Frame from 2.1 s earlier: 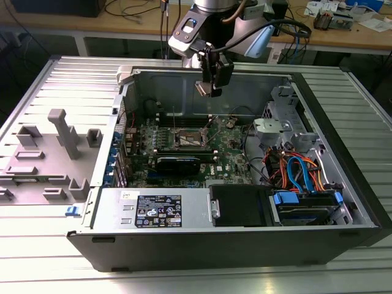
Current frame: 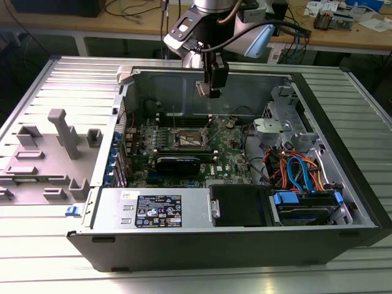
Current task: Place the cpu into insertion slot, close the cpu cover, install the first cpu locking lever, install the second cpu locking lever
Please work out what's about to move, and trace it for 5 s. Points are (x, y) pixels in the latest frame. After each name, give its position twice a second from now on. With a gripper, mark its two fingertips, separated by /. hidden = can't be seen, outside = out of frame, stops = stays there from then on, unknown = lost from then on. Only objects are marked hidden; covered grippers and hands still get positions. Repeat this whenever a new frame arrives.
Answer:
silver CPU chip: (206, 89) (206, 89) (206, 89) (206, 89) (206, 89) (205, 90) (204, 91) (202, 94) (200, 99) (198, 103) (197, 107)
gripper: (213, 96)/(209, 84) (213, 96)/(209, 84) (213, 96)/(210, 84) (213, 97)/(209, 84) (213, 97)/(209, 84) (213, 97)/(209, 84) (210, 98)/(207, 85) (208, 101)/(205, 89) (206, 105)/(203, 93) (204, 109)/(202, 97) (201, 114)/(199, 101)

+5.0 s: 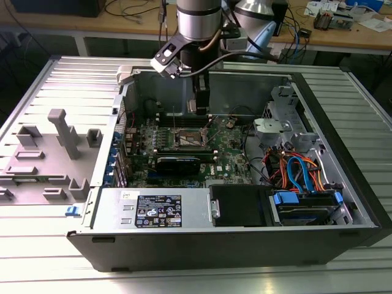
silver CPU chip: (197, 107) (195, 110) (194, 113) (194, 114) (194, 114) (193, 117) (193, 121) (192, 125) stops
gripper: (201, 114)/(199, 101) (199, 117)/(198, 105) (198, 119)/(196, 107) (197, 120)/(196, 108) (197, 120)/(196, 108) (196, 124)/(195, 111) (196, 128)/(195, 115) (196, 132)/(194, 120) stops

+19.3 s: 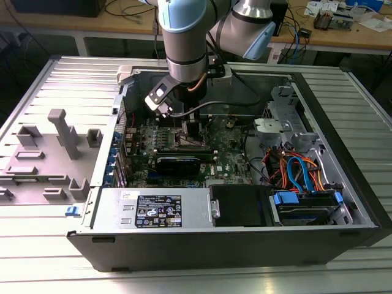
silver CPU chip: (191, 128) (191, 128) (191, 128) (191, 128) (191, 127) (191, 128) (190, 128) (190, 131) (190, 134) stops
gripper: (194, 135)/(193, 122) (194, 135)/(193, 122) (194, 135)/(193, 122) (194, 135)/(193, 122) (194, 135)/(193, 121) (194, 135)/(193, 121) (194, 136)/(193, 123) (193, 139)/(192, 126) (192, 142)/(191, 130) stops

